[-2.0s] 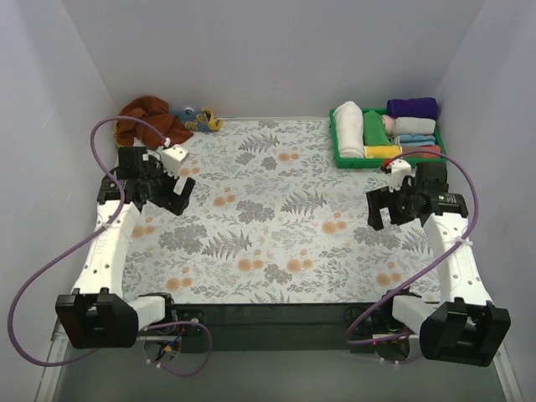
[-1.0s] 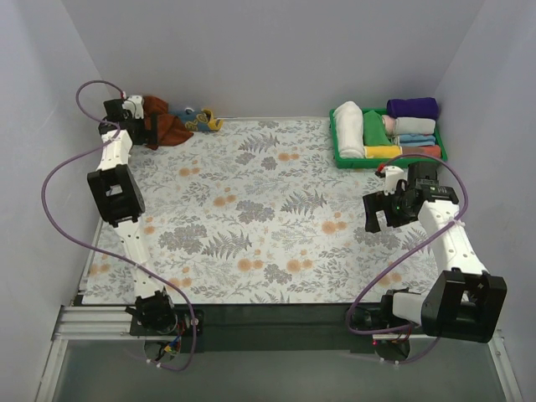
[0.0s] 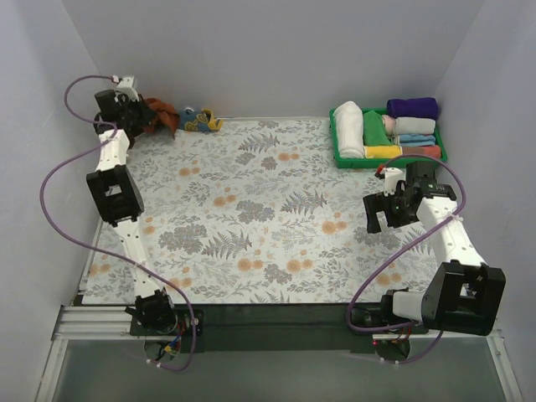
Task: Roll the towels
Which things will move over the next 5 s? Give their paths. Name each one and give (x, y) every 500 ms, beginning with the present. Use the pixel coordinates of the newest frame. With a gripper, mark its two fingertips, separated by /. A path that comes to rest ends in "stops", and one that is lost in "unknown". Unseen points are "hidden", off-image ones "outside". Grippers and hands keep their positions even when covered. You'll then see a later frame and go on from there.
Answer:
rust-brown towel: (148, 119) (186, 109) (255, 205) (255, 205) (255, 205) (260, 204) (276, 204) (297, 215) (299, 218) (298, 216) (287, 190)
robot's left gripper: (154, 112)/(156, 112) (203, 80)/(205, 84) (273, 193)/(276, 213) (220, 168)/(230, 179) (220, 182)/(232, 191) (219, 184)/(232, 193) (219, 176)/(232, 186) (243, 191)/(253, 204) (255, 175)/(264, 188) (265, 178)/(273, 191) (268, 182)/(269, 183)
robot's right gripper: (369, 230)/(397, 222) (369, 215)/(396, 204) (363, 220)/(387, 209) (332, 220)/(345, 212) (295, 195)/(304, 189) (283, 201)/(291, 197) (300, 196)/(301, 195) (358, 220)/(360, 219) (365, 238)/(366, 237) (369, 244)/(370, 243) (372, 240)/(373, 239)

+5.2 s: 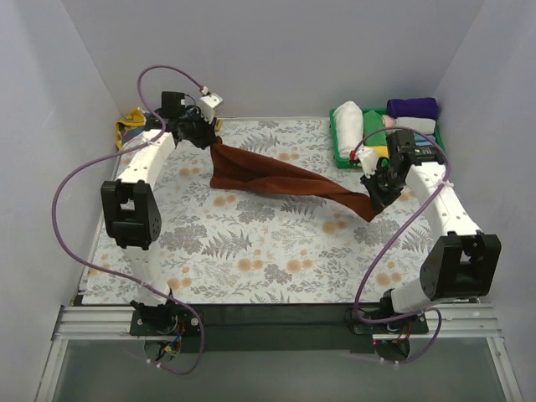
rust-brown towel: (283, 179) (281, 192) (286, 219) (290, 221) (294, 217) (299, 214) (292, 219) (280, 228) (270, 229) (267, 221) (267, 221)
robot's left gripper: (217, 140)/(219, 141) (205, 152)/(207, 153) (203, 205)/(204, 207) (203, 203)/(205, 205) (204, 202)/(206, 204) (203, 185)/(205, 187) (182, 143)/(184, 144) (164, 171)/(167, 174) (173, 182)/(175, 184) (167, 169)/(181, 173) (180, 191)/(186, 195)
robot's right gripper: (375, 208)/(376, 207) (368, 213)/(370, 212) (368, 254)/(372, 243) (360, 225)/(366, 220) (355, 226)/(363, 220) (358, 216)/(359, 215) (392, 147)/(394, 146) (406, 178)/(408, 176) (362, 187)/(364, 185) (342, 170)/(362, 157) (345, 218)/(351, 214)

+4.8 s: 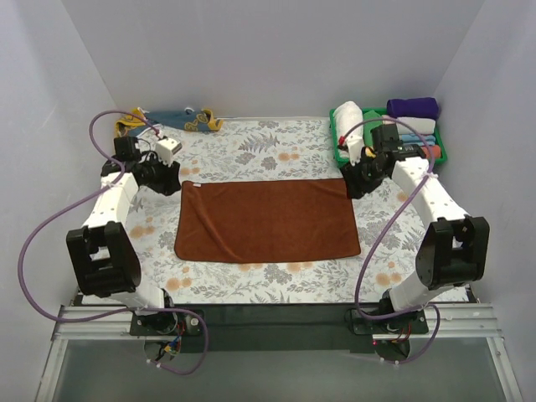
robot's left gripper: (173, 182)/(181, 187) (187, 204)/(191, 205) (179, 186)/(185, 187) (180, 217)/(185, 223) (178, 248)/(183, 253) (168, 254)/(173, 259) (170, 233)/(175, 238) (179, 243)/(183, 248) (180, 247)/(185, 252) (186, 246)/(190, 251) (177, 249)/(180, 253)
robot's right gripper: (348, 197)/(357, 190) (338, 224)/(342, 222) (336, 216)/(341, 213) (348, 239)/(353, 235) (352, 255)/(356, 252) (364, 265)/(367, 262) (351, 237)/(354, 233) (346, 243)/(349, 240) (348, 245)/(349, 243) (350, 249)/(351, 247) (351, 250)/(353, 247)

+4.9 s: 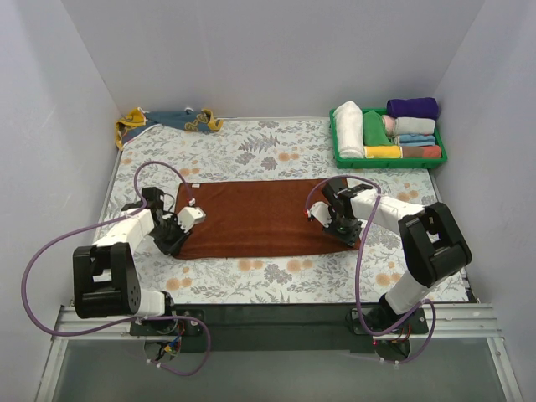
rust-brown towel: (265, 219) (265, 224) (266, 224) (266, 224) (266, 224) (266, 224) (266, 224) (267, 219) (267, 209) (267, 202) (267, 209)
robot's left gripper: (174, 252)/(177, 255) (172, 244)/(177, 251) (179, 192)/(185, 198) (182, 179)/(189, 184) (182, 177)/(189, 183) (180, 176)/(188, 182) (182, 180)/(187, 184) (182, 185)/(187, 189) (183, 184)/(185, 186) (180, 158)/(182, 159) (182, 172)/(184, 173)
robot's right gripper: (352, 250)/(353, 247) (350, 258)/(354, 249) (350, 189)/(356, 183) (348, 182)/(355, 176) (345, 185)/(353, 179) (344, 184)/(346, 183) (344, 183)/(345, 182) (344, 182)/(345, 181) (344, 182)/(345, 181) (355, 165)/(356, 165) (357, 170)/(358, 169)

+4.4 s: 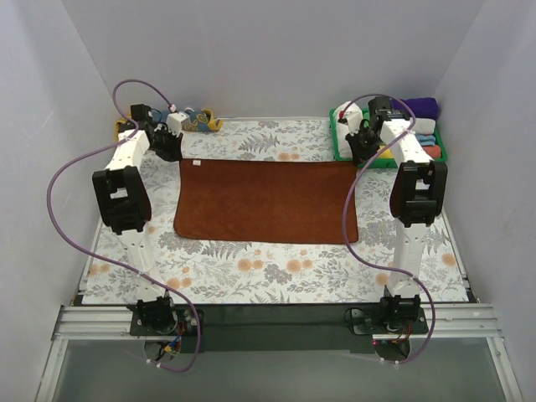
rust-brown towel: (267, 201) (267, 208) (267, 215) (266, 220) stops
robot's left gripper: (181, 158)/(183, 159) (181, 177)/(182, 178) (175, 208)/(176, 210) (178, 223)/(179, 224) (174, 214)/(175, 216) (174, 218)/(174, 220) (171, 217)/(172, 219) (173, 225)/(174, 227) (169, 210)/(172, 216) (183, 219)/(185, 222) (176, 210)/(181, 214)
robot's right gripper: (355, 164)/(356, 163) (359, 177)/(360, 176) (362, 213)/(363, 212) (354, 236)/(355, 235) (358, 231)/(359, 229) (360, 230)/(360, 229) (359, 235)/(360, 234) (356, 239)/(358, 236) (354, 222)/(359, 215) (348, 231)/(350, 229) (349, 217)/(353, 213)

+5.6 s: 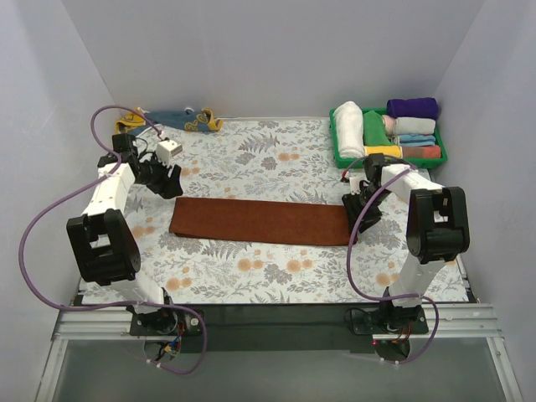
rust-brown towel: (263, 222) (263, 222) (261, 221) (251, 221) (240, 220) (239, 220) (237, 220) stops
robot's left gripper: (172, 184)/(183, 192) (172, 186)/(183, 194) (172, 184)/(183, 192) (172, 184)/(184, 192) (168, 179)/(188, 190) (168, 179)/(188, 190) (167, 181)/(187, 191) (168, 182)/(188, 193) (172, 183)/(188, 191) (173, 193)/(190, 200) (174, 202)/(187, 206)
robot's right gripper: (351, 233)/(361, 231) (349, 234)/(355, 234) (348, 223)/(349, 223) (321, 213)/(322, 213) (285, 214)/(285, 214) (264, 216)/(265, 216) (259, 218)/(260, 218) (252, 215)/(256, 215) (268, 195)/(269, 195) (263, 211)/(265, 210) (287, 186)/(292, 181)

